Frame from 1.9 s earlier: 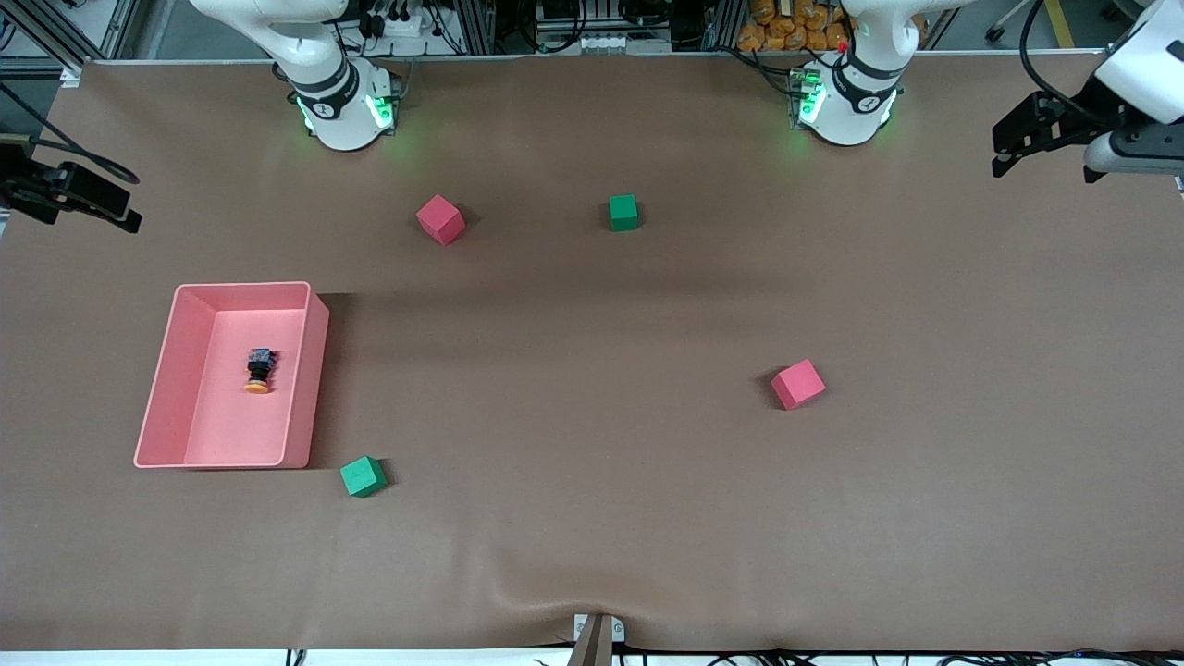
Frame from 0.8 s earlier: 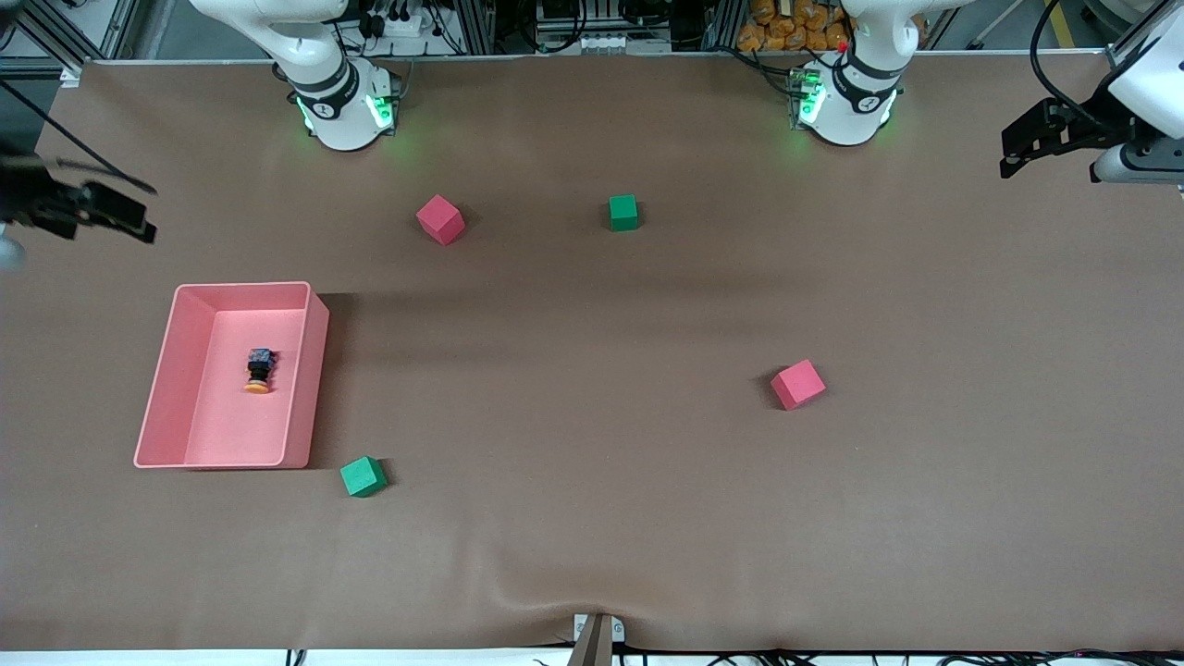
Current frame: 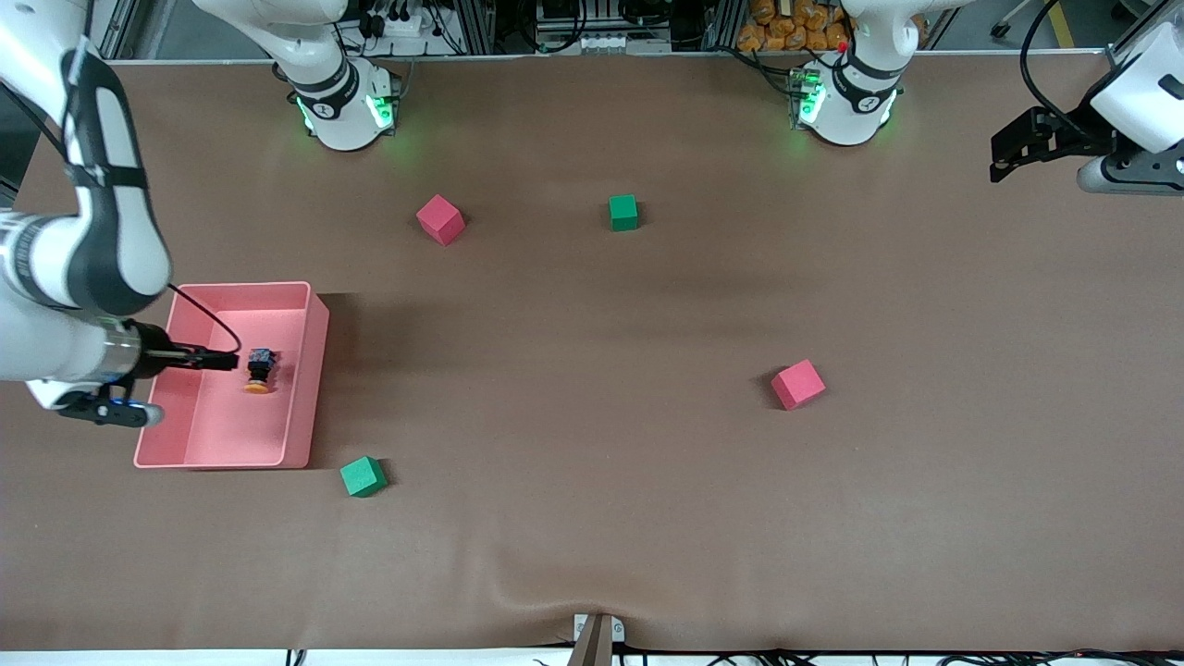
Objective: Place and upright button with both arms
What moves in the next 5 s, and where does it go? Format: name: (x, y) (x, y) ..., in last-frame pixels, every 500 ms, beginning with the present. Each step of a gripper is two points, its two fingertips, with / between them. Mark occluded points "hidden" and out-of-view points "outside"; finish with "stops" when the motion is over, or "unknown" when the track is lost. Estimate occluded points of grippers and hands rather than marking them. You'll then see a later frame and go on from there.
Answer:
black push button with orange cap: (259, 368) (259, 368) (259, 368) (257, 368) (239, 367) (352, 376) (513, 379) (570, 372) (596, 362) (621, 352) (622, 352)
robot's left gripper: (995, 176)/(1077, 179) (991, 176)/(1072, 179) (987, 175)/(1068, 178) (984, 171)/(1065, 175) (983, 171)/(1064, 174) (983, 171)/(1063, 175) (984, 171)/(1064, 175) (981, 171)/(1061, 175) (979, 171)/(1060, 175) (975, 171)/(1055, 175) (947, 177)/(1024, 185)
robot's right gripper: (182, 354)/(234, 362) (213, 368)/(260, 372) (230, 374)/(275, 378) (244, 376)/(272, 377) (233, 375)/(250, 374) (309, 383)/(328, 385) (515, 390)/(534, 391) (607, 361)/(625, 360) (609, 361)/(634, 357) (546, 387)/(600, 386) (324, 366)/(386, 385)

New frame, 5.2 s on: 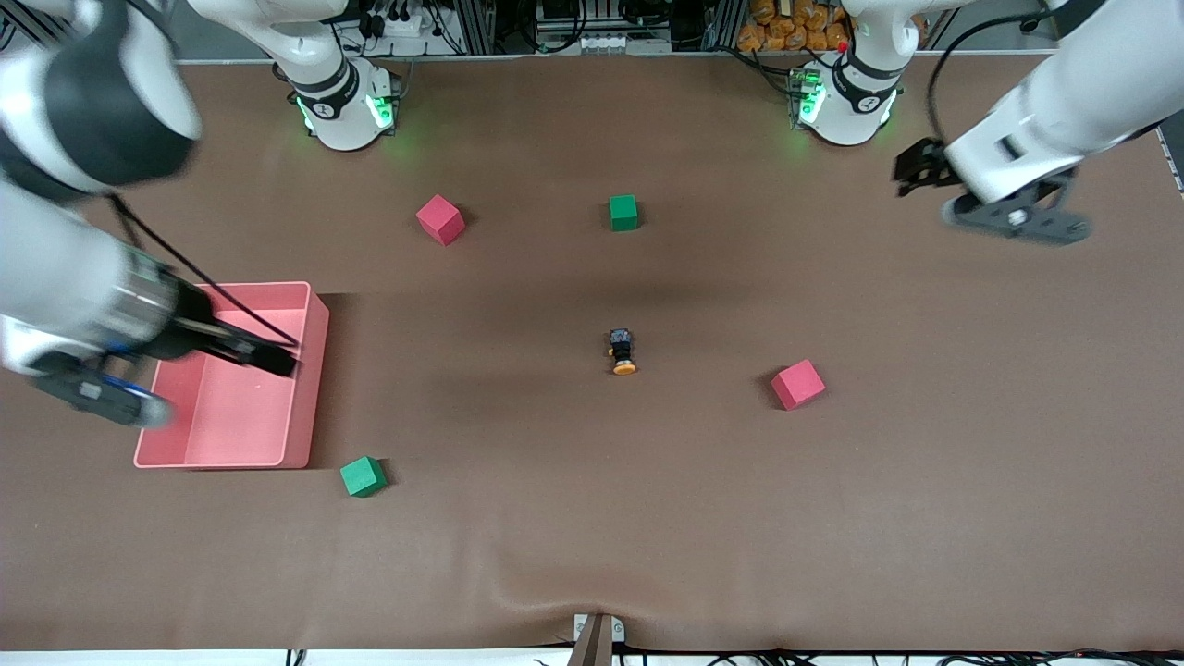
robot's left gripper: (901, 193)/(974, 205) (791, 268)/(854, 286) (703, 343)/(759, 360) (640, 351)/(691, 360) (610, 355)/(659, 358) (607, 352)/(650, 350) (607, 353)/(646, 351) (603, 355)/(639, 352) (608, 353)/(629, 351) (581, 351)/(602, 348) (555, 367)/(578, 366)
robot's right gripper: (233, 346)/(295, 369) (61, 250)/(131, 275) (43, 222)/(116, 235) (33, 226)/(111, 234) (26, 227)/(104, 235) (27, 226)/(106, 234) (27, 226)/(106, 234) (33, 224)/(112, 232) stops

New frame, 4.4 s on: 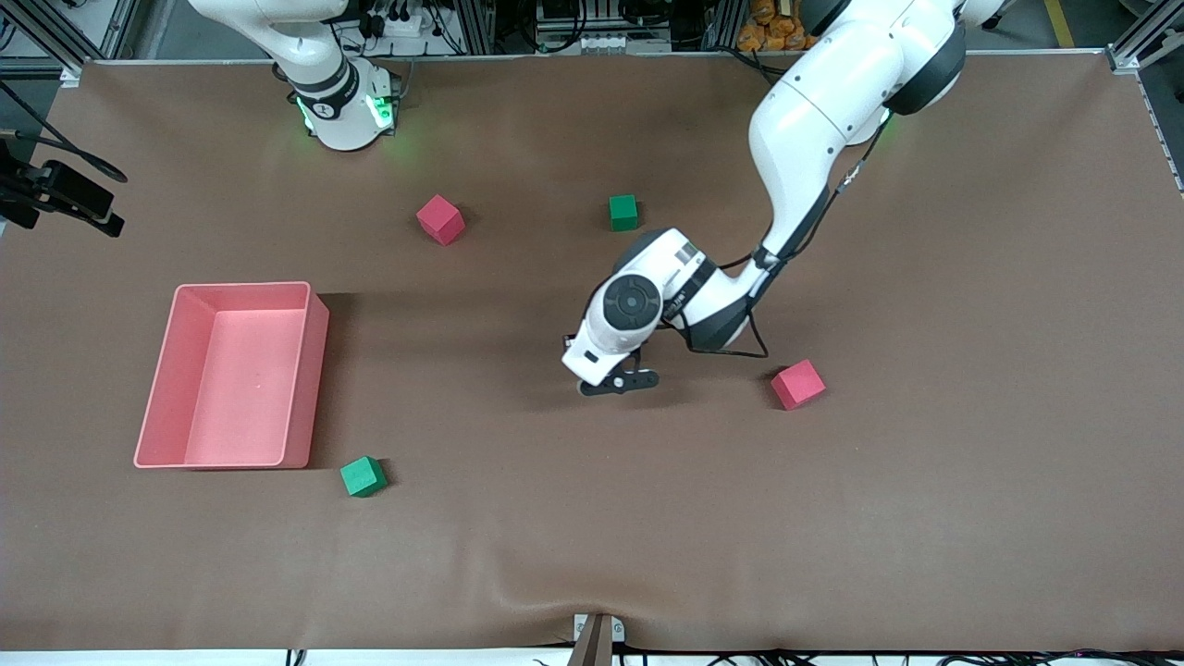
robot's left gripper: (587, 351)/(608, 348) (558, 365)/(581, 364) (540, 372)/(563, 370) (525, 372)/(548, 370) (537, 385)/(559, 386) (532, 379)/(568, 380) (512, 324)/(558, 314) (532, 286)/(582, 263) (675, 292)/(739, 265) (749, 256)/(818, 230) (892, 210)/(966, 196)

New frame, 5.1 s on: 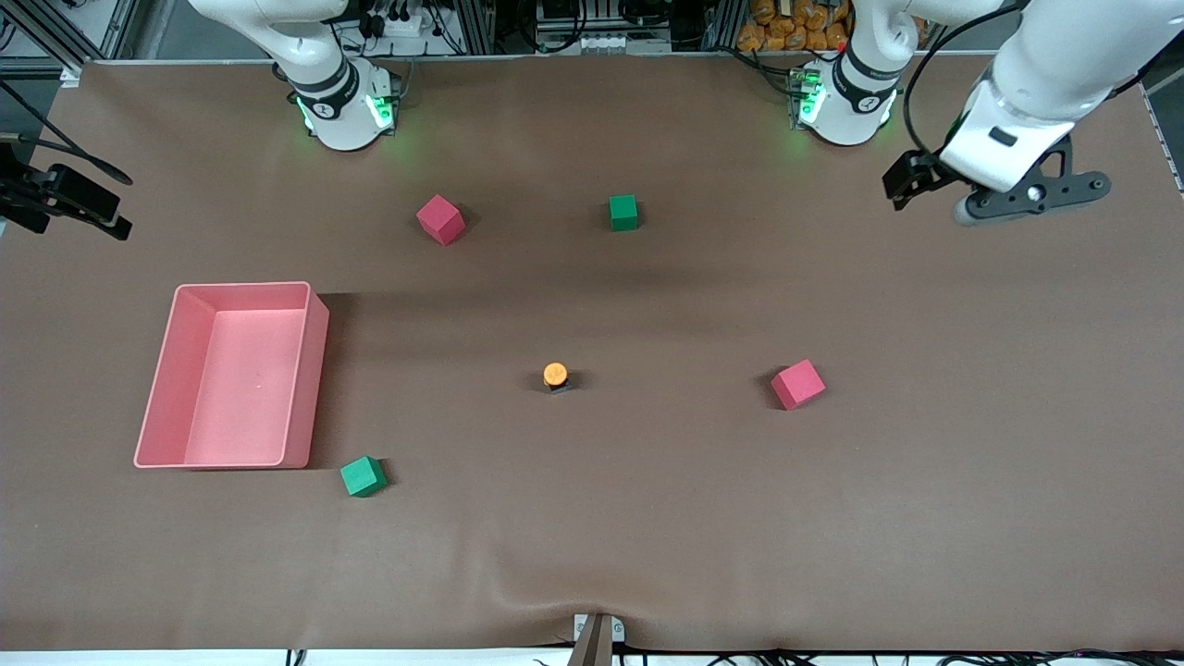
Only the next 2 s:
robot's left gripper: (898, 204)/(972, 192) (969, 195)/(1037, 188) (1005, 196)/(1080, 189) (1045, 202)/(1123, 196) (1045, 201)/(1123, 197)

